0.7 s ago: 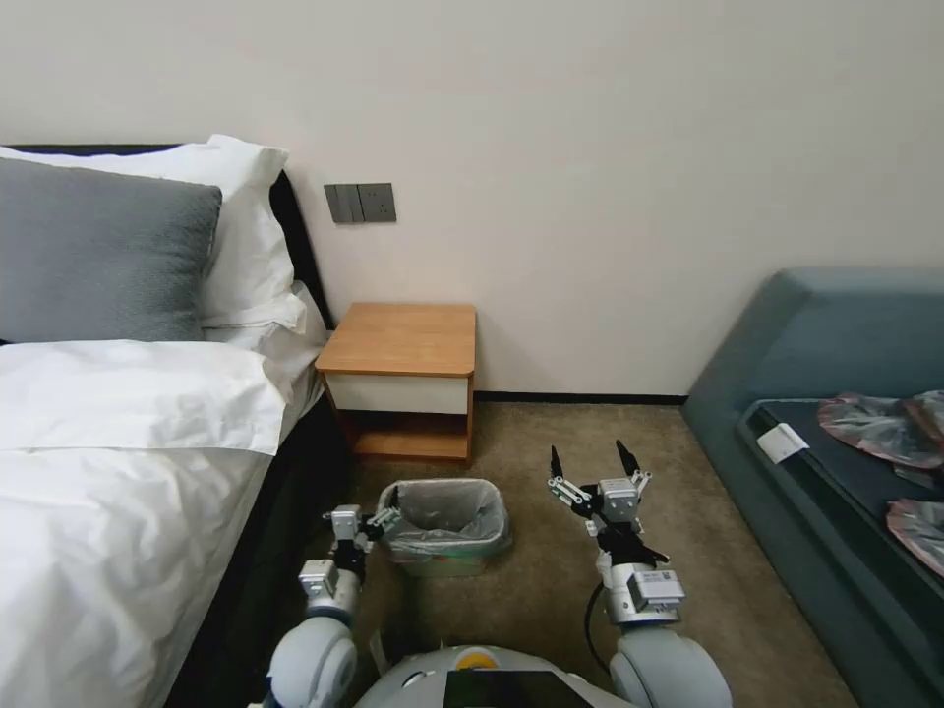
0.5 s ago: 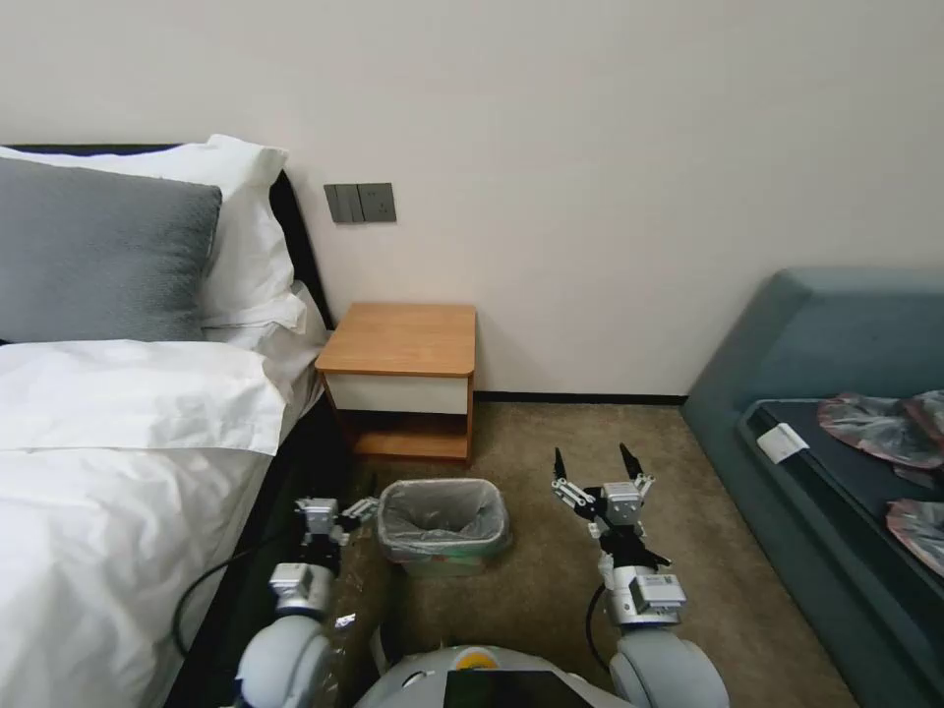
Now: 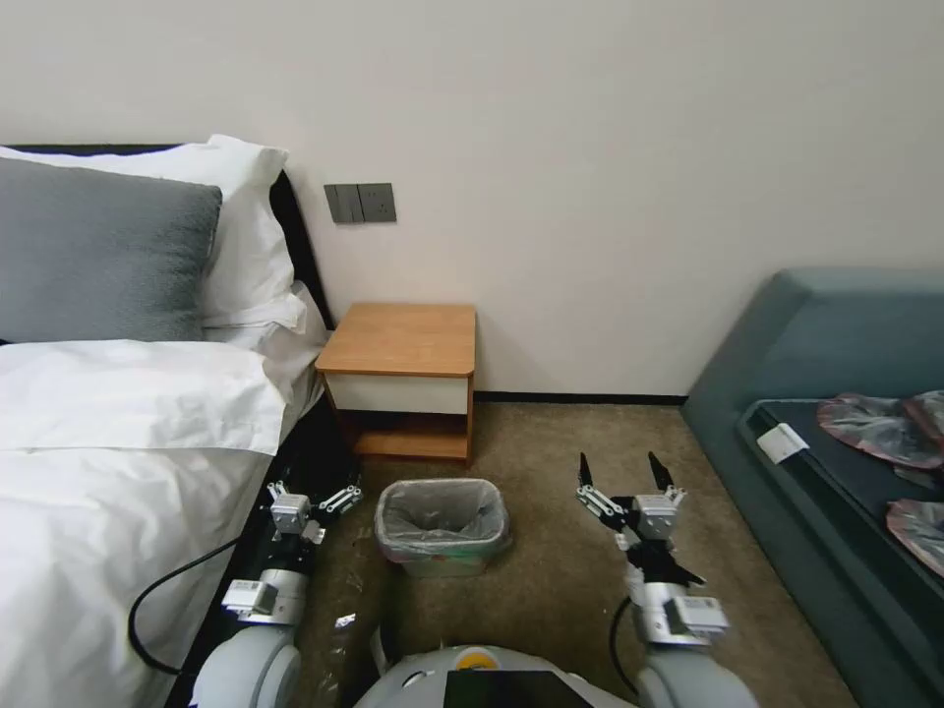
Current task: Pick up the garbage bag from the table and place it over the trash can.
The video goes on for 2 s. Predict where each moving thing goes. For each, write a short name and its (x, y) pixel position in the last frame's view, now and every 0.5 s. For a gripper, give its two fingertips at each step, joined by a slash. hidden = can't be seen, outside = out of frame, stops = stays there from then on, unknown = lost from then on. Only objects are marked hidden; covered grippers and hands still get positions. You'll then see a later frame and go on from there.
robot's right gripper: (649, 455)/(583, 457) (669, 463)/(600, 465) stops

